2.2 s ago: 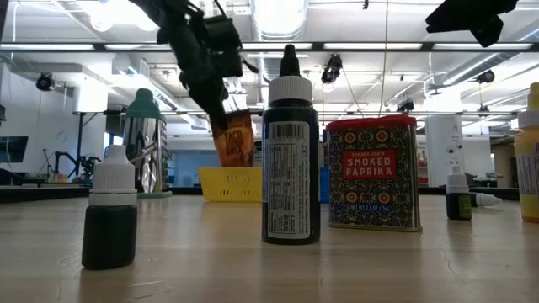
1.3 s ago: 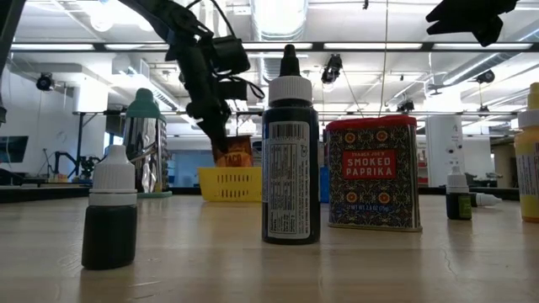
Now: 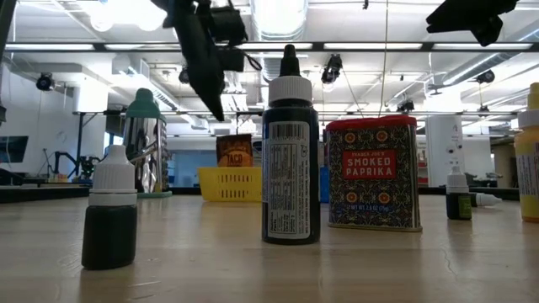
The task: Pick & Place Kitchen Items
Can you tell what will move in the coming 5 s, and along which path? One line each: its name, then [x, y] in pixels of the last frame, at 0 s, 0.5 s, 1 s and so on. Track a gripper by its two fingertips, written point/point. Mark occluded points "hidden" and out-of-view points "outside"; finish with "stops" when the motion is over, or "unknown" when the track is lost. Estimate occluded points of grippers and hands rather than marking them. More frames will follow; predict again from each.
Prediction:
robot's left gripper: [221, 120]/[221, 119] [204, 91]/[207, 88] [164, 75]/[169, 72] [95, 25]/[103, 17] [8, 6]/outside outside outside outside outside outside outside

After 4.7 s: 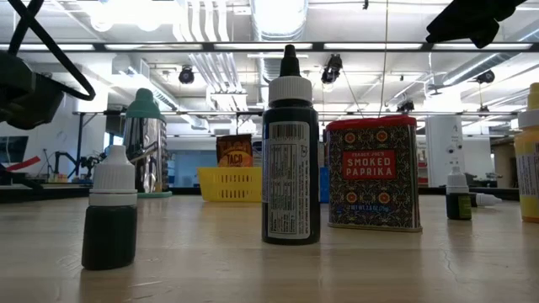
spice jar with purple label: hidden hidden [56, 129] [139, 62] [228, 11] [273, 4] [300, 2] hidden hidden hidden hidden
robot's left gripper: outside outside [42, 172]/[61, 160] [186, 48]/[197, 23] outside outside outside outside outside stops
robot's right gripper: [427, 31]/[427, 40] [427, 33]/[427, 39] [427, 34]/[427, 38] [408, 31]/[408, 36] outside/[364, 9] outside outside/[322, 3] outside/[322, 0] outside stops

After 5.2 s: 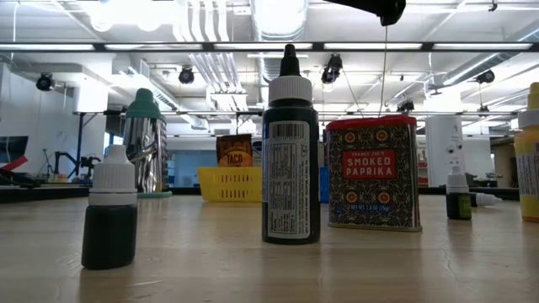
spice jar with purple label: hidden hidden [333, 0] [335, 1] [339, 6] [339, 12] [338, 13] [338, 16] [337, 17] [308, 26] [271, 43]
robot's left gripper: outside outside outside outside outside outside outside [327, 4]/outside outside [313, 11]/outside [260, 33]/[257, 21]
robot's right gripper: outside outside outside/[321, 1] outside/[323, 13] [337, 22]/[333, 46] [341, 31]/[337, 54] [342, 32]/[337, 55] [345, 40]/[340, 61] [345, 40]/[340, 61] [347, 43]/[341, 67] [370, 46]/[363, 75]

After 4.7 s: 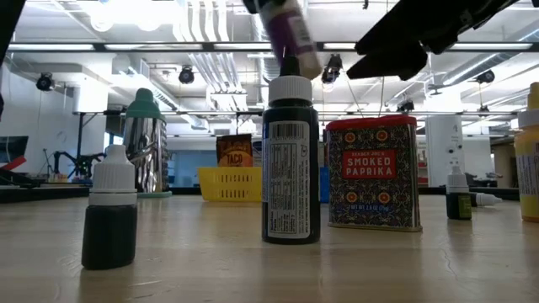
spice jar with purple label: [288, 32] [259, 51] [228, 121] [221, 151] [221, 159] [221, 168] stops
robot's left gripper: [286, 25]/[281, 5] [258, 40]/[259, 31] [229, 102]/[232, 102] [225, 138]/[228, 139] [226, 152]/[230, 151] [223, 153]/[228, 152] [222, 115]/[228, 109] [229, 33]/[237, 14] [212, 36]/[210, 14] [207, 35]/[204, 21] [205, 46]/[202, 30]
robot's right gripper: [356, 53]/[348, 76] [373, 33]/[368, 61] [383, 27]/[381, 49] [383, 32]/[380, 52] [383, 30]/[380, 53] [383, 31]/[380, 52] [383, 33]/[380, 52] [380, 35]/[379, 54] [378, 47]/[377, 59] [378, 38]/[377, 54] [386, 36]/[378, 56]

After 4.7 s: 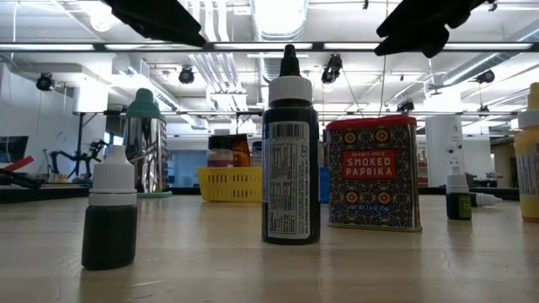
smoked paprika tin: [372, 173] [372, 173] [372, 173] [372, 173] [372, 173] [373, 173] [373, 171] [377, 122] [367, 42] [363, 17] [363, 8]
robot's left gripper: [205, 42]/[202, 27] [206, 44]/[203, 26] [206, 39]/[204, 18] [206, 39]/[205, 17] [207, 38]/[205, 16] [207, 37]/[203, 11] [207, 36]/[201, 9] [221, 12]/outside [262, 12]/outside [297, 18]/outside outside
robot's right gripper: [379, 35]/[376, 53] [389, 29]/[378, 55] [457, 70]/[438, 94] [452, 149]/[442, 153] [407, 153]/[405, 159] [387, 178]/[387, 179] [379, 175]/[379, 175] [378, 129]/[373, 133] [360, 28]/[357, 43] outside/[354, 11] outside/[352, 8]

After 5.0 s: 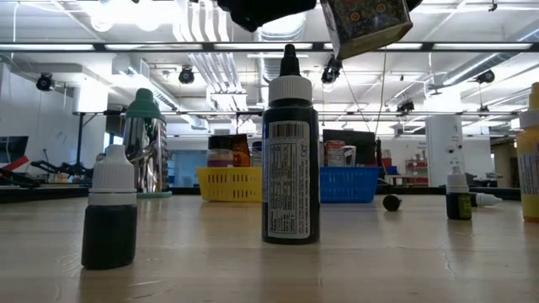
smoked paprika tin: [363, 8] [363, 7] [362, 5] [345, 11] [328, 17] [311, 24] [295, 57] [279, 91] [268, 117] [264, 130] [263, 138]
robot's left gripper: outside outside outside outside [340, 3]/outside [301, 14]/outside [271, 45]/[285, 38] [263, 89]/[278, 84] [257, 115]/[274, 110] [253, 127]/[271, 125] [251, 136]/[271, 133]
robot's right gripper: outside/[352, 8] outside/[348, 3] outside/[348, 3] outside/[349, 4] outside/[353, 2] outside/[385, 16] [407, 7]/[409, 23] [406, 7]/[410, 20] [407, 15]/[413, 29] [410, 30]/[416, 40] [410, 30]/[416, 41]

